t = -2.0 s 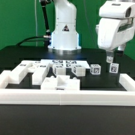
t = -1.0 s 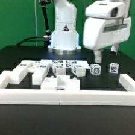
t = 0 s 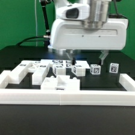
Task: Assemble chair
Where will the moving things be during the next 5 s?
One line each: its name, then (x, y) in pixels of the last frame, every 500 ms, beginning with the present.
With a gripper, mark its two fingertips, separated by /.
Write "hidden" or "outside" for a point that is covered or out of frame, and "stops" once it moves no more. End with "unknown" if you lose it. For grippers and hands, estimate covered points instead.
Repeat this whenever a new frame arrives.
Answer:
white chair seat: (61, 85) (61, 85) (61, 85) (61, 85) (60, 85) (61, 84) (67, 84) (88, 85) (105, 84) (109, 84) (108, 85)
gripper: (75, 65)/(98, 64) (72, 68)/(95, 68) (64, 79)/(88, 79) (63, 87)/(86, 87) (71, 88)/(79, 88) (74, 88)/(75, 88) (82, 88)/(83, 88) (102, 88)/(103, 88) (118, 86)/(120, 86) (123, 86)/(124, 86) (109, 86)/(123, 86)

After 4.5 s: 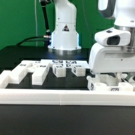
white chair seat: (109, 84) (108, 85) (107, 87) stops
gripper: (123, 86)/(124, 86) (109, 86)/(123, 86) (96, 73)/(119, 73) (86, 61)/(108, 61) (79, 58)/(100, 58) (76, 58)/(97, 57) (74, 63)/(93, 62) (73, 65)/(91, 63) (72, 68)/(91, 67) (71, 71)/(90, 69) (71, 72)/(89, 70)

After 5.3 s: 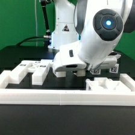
white chair leg: (78, 70) (79, 69) (83, 65) (86, 65) (88, 62) (91, 54) (93, 55) (98, 56) (110, 56) (120, 59) (123, 63)
gripper: (75, 72)/(85, 71) (76, 72)/(84, 71) (81, 68)/(89, 67) (84, 67)/(92, 66) (86, 57)/(96, 56) (88, 51)/(98, 51) (91, 48)/(101, 49) (91, 49)/(101, 49) (115, 48)/(125, 48) (115, 50)/(125, 51) (120, 55)/(130, 55)

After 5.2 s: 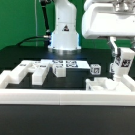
white chair seat: (107, 87) (107, 87) (107, 87) (107, 87) (107, 87) (108, 87) (109, 87) stops
white chair leg: (123, 64) (127, 66) (128, 70) (128, 72) (128, 74) (127, 76) (128, 77) (129, 77) (127, 77) stops
gripper: (120, 56)/(130, 56) (124, 58)/(134, 58) (126, 62)/outside (126, 65)/outside (126, 65)/outside (124, 68)/(134, 67) (126, 68)/outside (127, 69)/outside (119, 69)/outside (119, 60)/outside (119, 61)/outside

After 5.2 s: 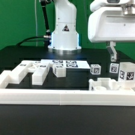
white chair seat: (110, 87) (110, 87) (110, 87) (110, 87) (111, 87) (113, 87) (114, 87) stops
white chair leg: (127, 77) (127, 77) (127, 77) (127, 77) (128, 77) (129, 77) (129, 78) stops
gripper: (119, 61)/outside (120, 65)/outside (119, 68)/outside (123, 68)/outside (125, 68)/outside (125, 68)/outside (125, 67)/outside (127, 67)/outside (126, 66)/outside (123, 66)/outside (125, 68)/outside

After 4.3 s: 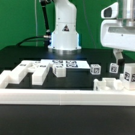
gripper: (123, 66)/outside (124, 67)/outside (124, 69)/outside (126, 71)/outside (127, 71)/outside (126, 71)/outside (127, 70)/outside (127, 70)/outside (121, 70)/outside (120, 71)/outside (121, 72)/outside

